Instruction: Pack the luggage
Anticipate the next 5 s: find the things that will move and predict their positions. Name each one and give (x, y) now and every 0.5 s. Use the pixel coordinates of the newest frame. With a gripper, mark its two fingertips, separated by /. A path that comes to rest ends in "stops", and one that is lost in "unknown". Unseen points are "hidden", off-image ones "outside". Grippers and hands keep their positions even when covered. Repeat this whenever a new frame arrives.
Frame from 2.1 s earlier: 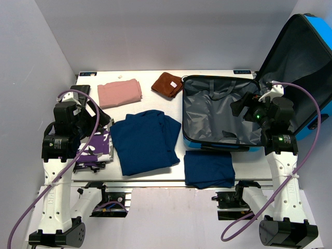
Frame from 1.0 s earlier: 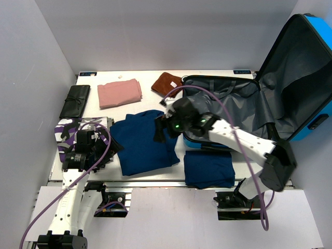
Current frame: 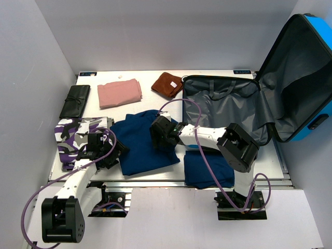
large folded navy garment: (146, 142) (145, 142) (142, 133) (142, 113) (180, 85) (209, 94) (212, 112) (212, 112) (214, 112) (214, 110) (212, 109)
robot's left gripper: (118, 160)/(128, 149) (121, 155)/(130, 146) (126, 150)/(126, 150) (127, 118)/(128, 117) (164, 81)/(165, 81) (200, 93)/(201, 93) (198, 109)/(199, 109) (194, 109)/(203, 109) (191, 107)/(207, 108) (177, 91)/(195, 91) (155, 109)/(172, 110)
robot's right gripper: (155, 145)/(170, 141) (157, 144)/(160, 143) (155, 144)/(157, 143) (154, 120)/(157, 118) (187, 87)/(190, 86) (222, 100)/(226, 100) (220, 115)/(223, 115) (216, 114)/(224, 115) (223, 104)/(239, 107) (233, 106)/(248, 112) (224, 104)/(227, 105)

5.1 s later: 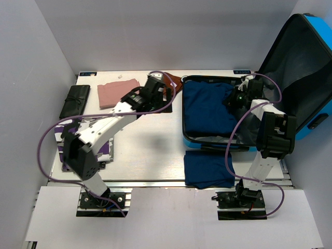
purple camouflage pants: (85, 144) (85, 144) (85, 144) (85, 144) (85, 144) (93, 141) (118, 141) (139, 149) (139, 149) (139, 149) (141, 147)
robot's left gripper: (152, 108)/(170, 108) (142, 115)/(159, 113) (129, 121)/(147, 117) (96, 137)/(111, 126) (98, 131)/(110, 121) (110, 128)/(110, 128) (152, 136)/(154, 136) (141, 144)/(157, 139) (112, 170)/(125, 157) (111, 172)/(122, 158) (118, 160)/(122, 155)
robot's right gripper: (222, 102)/(224, 103) (214, 100)/(220, 102) (224, 89)/(238, 92) (215, 96)/(231, 97) (211, 115)/(228, 113) (212, 119)/(228, 117) (210, 119)/(227, 118) (194, 121)/(209, 116) (149, 133)/(161, 123) (147, 140)/(158, 132) (146, 139)/(153, 133)

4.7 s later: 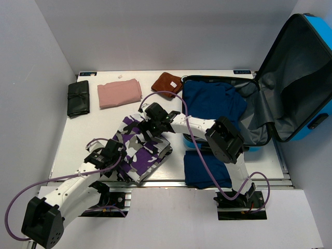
purple camouflage pants: (140, 149) (142, 145) (149, 126) (175, 99) (206, 99) (214, 106) stops
robot's left gripper: (112, 169)/(122, 156) (119, 157)/(122, 155) (126, 127)/(129, 125) (157, 93)/(161, 92) (192, 93)/(196, 93) (197, 100)/(200, 100) (189, 97)/(201, 98) (186, 86)/(202, 86) (208, 89)/(222, 95) (196, 98)/(210, 99) (195, 92)/(209, 93)
robot's right gripper: (145, 139)/(156, 130) (149, 135)/(149, 135) (154, 118)/(155, 117) (190, 89)/(191, 89) (227, 96)/(229, 96) (234, 104)/(235, 104) (233, 106)/(235, 106) (234, 86)/(250, 89) (224, 94)/(239, 95) (216, 100)/(230, 98) (221, 86)/(236, 85)

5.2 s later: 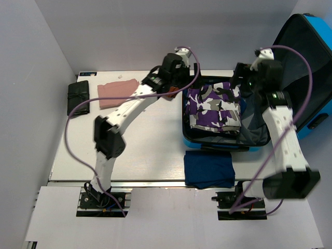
small folded navy garment: (209, 169) (209, 169) (209, 169) (185, 166) (160, 162) (160, 162) (160, 162) (160, 162) (158, 164) (171, 144) (204, 126)
robot's left gripper: (189, 83)/(204, 84) (142, 129)/(160, 127) (128, 145)/(145, 140) (121, 151)/(138, 145) (114, 155)/(131, 147) (131, 150)/(148, 147) (139, 150)/(152, 148) (142, 151)/(151, 149) (148, 155)/(148, 155) (157, 142)/(157, 142) (193, 124)/(193, 124)
robot's right gripper: (230, 80)/(248, 82) (200, 148)/(214, 145) (189, 182)/(203, 174) (163, 172)/(175, 163) (140, 170)/(149, 158) (172, 170)/(187, 166) (173, 164)/(188, 167) (172, 161)/(184, 165) (175, 163)/(175, 163) (174, 135)/(175, 135) (212, 105)/(214, 104)

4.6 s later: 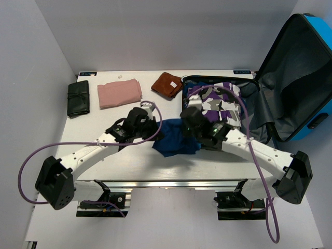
small folded navy garment: (177, 137) (214, 122) (240, 113) (248, 113) (248, 112) (247, 112) (247, 112) (247, 112) (249, 113) stops
robot's left gripper: (163, 136)/(163, 136) (201, 124)/(202, 124) (235, 122)/(235, 122) (244, 118)/(245, 118) (239, 124)/(255, 126) (214, 108)/(232, 112) (144, 119)/(163, 116) (124, 125)/(141, 119) (123, 129)/(140, 123) (124, 128)/(140, 122) (125, 119)/(141, 113)
robot's right gripper: (182, 127)/(184, 127) (218, 104)/(220, 104) (243, 98)/(245, 97) (251, 93)/(252, 92) (247, 89)/(248, 88) (245, 94)/(252, 87) (234, 88)/(250, 82) (226, 109)/(241, 106) (244, 113)/(244, 113) (245, 127)/(245, 127) (238, 113)/(256, 111)

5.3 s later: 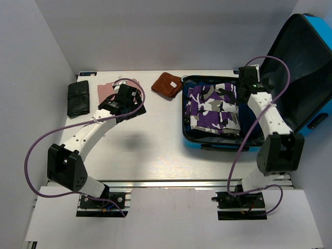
folded pink cloth: (119, 93) (119, 93) (119, 93) (119, 94) (127, 109) (152, 144) (152, 144) (152, 144) (152, 144) (151, 144) (149, 143)
robot's left gripper: (125, 117)/(141, 111) (117, 117)/(133, 110) (112, 104)/(127, 96) (120, 90)/(133, 84) (125, 106)/(139, 102) (148, 145)/(164, 145) (122, 132)/(139, 127) (124, 131)/(140, 129) (127, 136)/(141, 135) (138, 133)/(140, 133) (141, 126)/(143, 126)
robot's right gripper: (247, 101)/(265, 100) (245, 102)/(261, 99) (231, 82)/(249, 82) (202, 109)/(218, 105) (199, 117)/(214, 112) (183, 137)/(196, 129) (172, 158)/(186, 150) (165, 155)/(181, 156) (162, 153)/(177, 156) (166, 152)/(166, 152) (163, 148)/(164, 148)

